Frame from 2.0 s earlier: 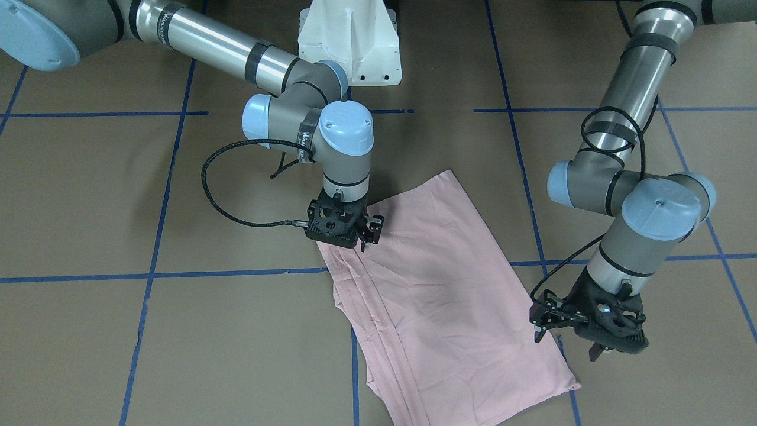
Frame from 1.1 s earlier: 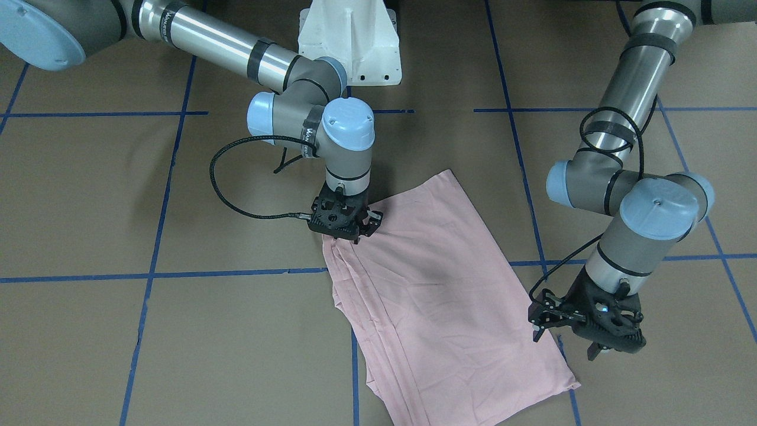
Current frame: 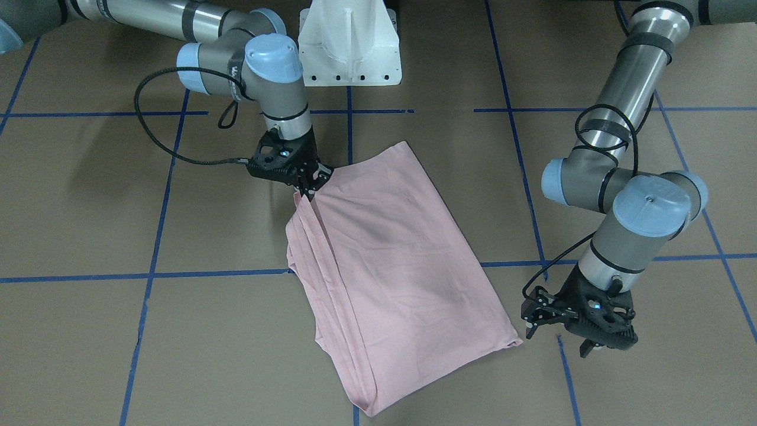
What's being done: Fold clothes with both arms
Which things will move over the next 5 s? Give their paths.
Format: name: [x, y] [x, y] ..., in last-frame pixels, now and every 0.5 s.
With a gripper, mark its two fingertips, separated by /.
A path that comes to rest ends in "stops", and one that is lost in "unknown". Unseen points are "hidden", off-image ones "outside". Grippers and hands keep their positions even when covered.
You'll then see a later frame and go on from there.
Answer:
pink shirt: [388, 275] [375, 251] [362, 227] [358, 220] [358, 220] [358, 220] [358, 220] [358, 220] [358, 220] [357, 215] [352, 192]
robot's left gripper: [579, 353]/[530, 336] [560, 340]/[511, 324] [501, 239]/[458, 228] [449, 136]/[415, 132] [425, 118]/[406, 118] [423, 113]/[405, 115] [420, 110]/[403, 111] [419, 109]/[403, 110] [416, 110]/[404, 111] [416, 112]/[405, 113] [408, 107]/[407, 107]
robot's right gripper: [311, 199]/[309, 199] [309, 142]/[307, 142] [309, 131]/[307, 131] stops

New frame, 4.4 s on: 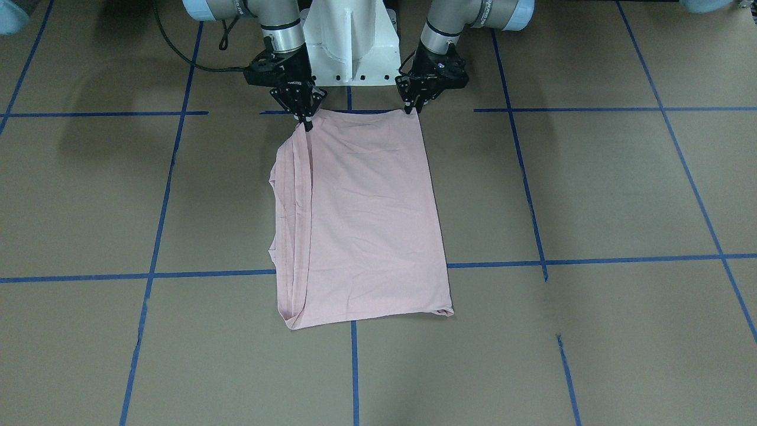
pink shirt: [358, 220] [353, 197] [348, 173] [345, 171] [343, 177] [340, 182] [337, 190] stops
robot's left gripper: [416, 112]/[406, 113] [409, 111]/[409, 111] [400, 67]/[400, 67] [397, 27]/[397, 27] [406, 89]/[405, 89] [411, 139]/[411, 139] [446, 222]/[421, 221] [472, 242]/[426, 235] [481, 227]/[434, 217] [575, 214]/[520, 198] outside/[725, 195]
robot's right gripper: [309, 130]/[307, 130] [309, 131]/[307, 130] [299, 101]/[297, 101] [288, 55]/[286, 55] [296, 98]/[294, 98] [292, 155]/[289, 155] [297, 236]/[278, 231] [287, 267]/[242, 259] [262, 262]/[214, 259] [143, 249]/[88, 256] outside

